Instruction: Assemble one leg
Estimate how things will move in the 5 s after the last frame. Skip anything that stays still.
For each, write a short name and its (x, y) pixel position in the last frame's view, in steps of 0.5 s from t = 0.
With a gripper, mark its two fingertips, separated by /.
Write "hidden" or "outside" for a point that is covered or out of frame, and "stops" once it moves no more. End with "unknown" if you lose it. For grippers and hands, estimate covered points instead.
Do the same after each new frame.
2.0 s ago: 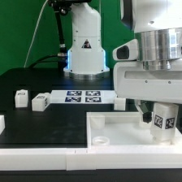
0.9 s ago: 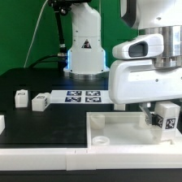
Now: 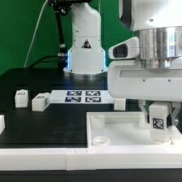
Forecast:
white table leg with tags: (160, 123) (161, 123) (163, 124) (163, 124) (162, 124) (161, 124) (162, 124) (163, 125) stops
gripper: (155, 123)/(169, 125) (155, 122)/(168, 125) (144, 122)/(179, 125) (144, 123)/(180, 121) (147, 124)/(174, 121) (153, 123)/(169, 122) (154, 121)/(168, 124) (156, 120)/(170, 125) (144, 122)/(180, 126) (142, 124)/(177, 123) (146, 123)/(175, 121)

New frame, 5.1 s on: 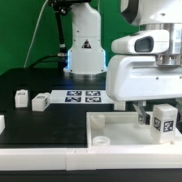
gripper: (147, 123)/(175, 121) (155, 122)/(171, 122) (156, 121)/(170, 124) (158, 120)/(170, 125) (150, 120)/outside (145, 122)/(180, 122) (144, 123)/(178, 122) (155, 121)/(172, 122) (153, 121)/(168, 124) (154, 120)/(163, 124) (158, 119)/(160, 124)

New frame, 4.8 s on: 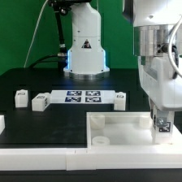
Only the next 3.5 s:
white table leg with tags: (163, 126) (164, 126) (164, 126) (163, 126) (163, 126) (162, 126) (155, 125) (154, 125)
white square tabletop: (127, 132) (127, 132) (127, 132) (127, 132) (127, 132) (126, 132) (122, 130) (122, 130)
gripper: (157, 119)/(161, 124) (160, 118)/(167, 126) (153, 118)/outside (147, 120)/outside (145, 121)/(180, 121) (154, 121)/(171, 121) (147, 120)/(163, 122) (144, 119)/(167, 122)

